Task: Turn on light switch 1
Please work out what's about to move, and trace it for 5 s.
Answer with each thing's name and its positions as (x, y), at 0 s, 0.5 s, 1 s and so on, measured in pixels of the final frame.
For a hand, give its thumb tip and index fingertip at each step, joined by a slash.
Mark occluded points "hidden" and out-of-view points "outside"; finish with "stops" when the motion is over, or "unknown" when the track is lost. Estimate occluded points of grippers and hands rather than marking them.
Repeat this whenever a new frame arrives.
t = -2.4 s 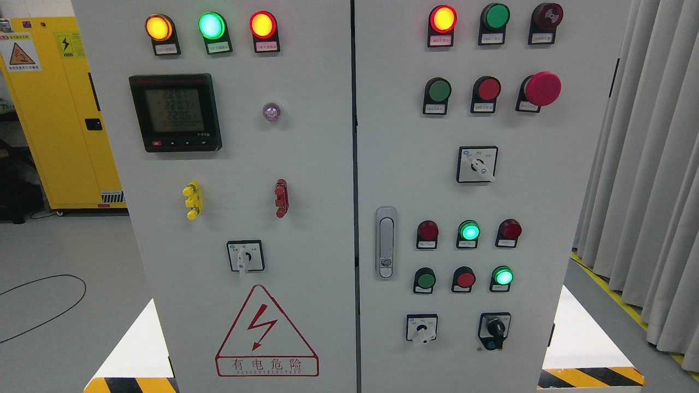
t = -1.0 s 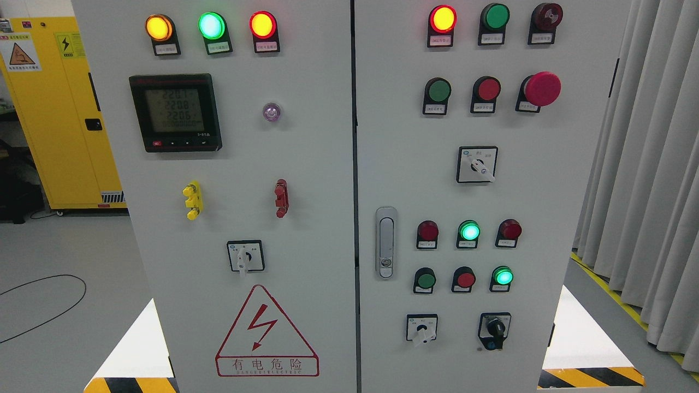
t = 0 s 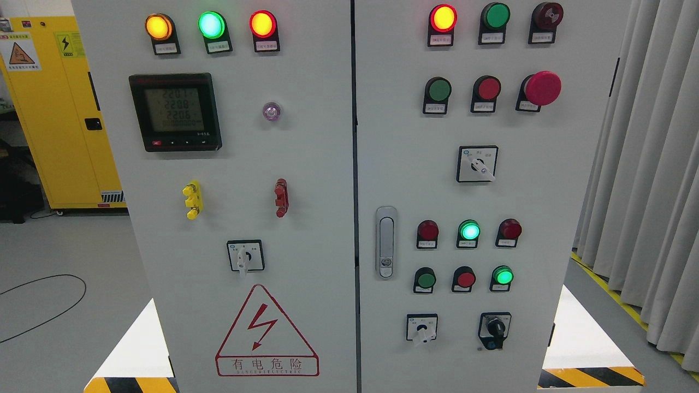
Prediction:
grey five-fingered robot hand: outside outside outside outside (204, 343)/(193, 342) (212, 317)/(200, 317) (223, 298)/(211, 299) (229, 289)/(214, 292) (236, 280)/(223, 285) (243, 274)/(230, 280) (249, 270)/(234, 276)

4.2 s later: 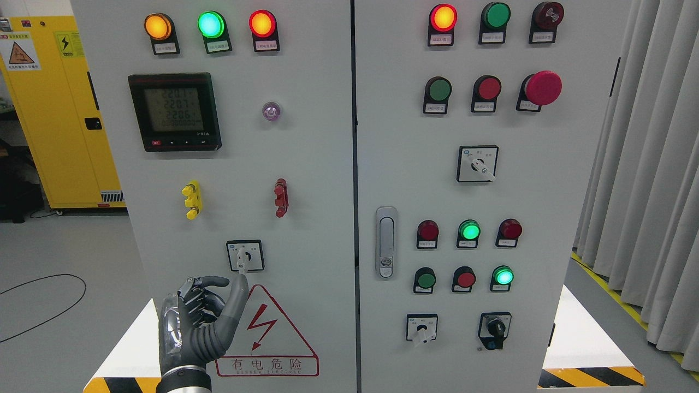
grey five-fingered robot hand: (240, 276)/(227, 282) (246, 272)/(232, 278) (251, 268)/(236, 275) (254, 265)/(238, 271) (252, 262)/(237, 269) (252, 259)/(237, 268) (253, 258)/(237, 266) (252, 257)/(237, 266) stops

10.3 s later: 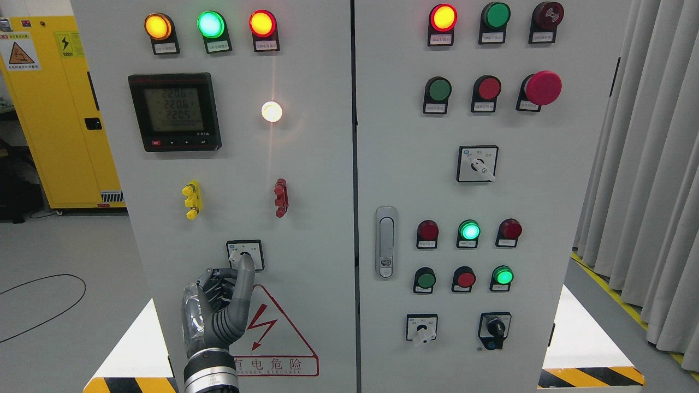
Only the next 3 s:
grey five-fingered robot hand: (245, 254)/(235, 273) (236, 280)/(227, 296) (222, 345)/(228, 355) outside outside outside outside

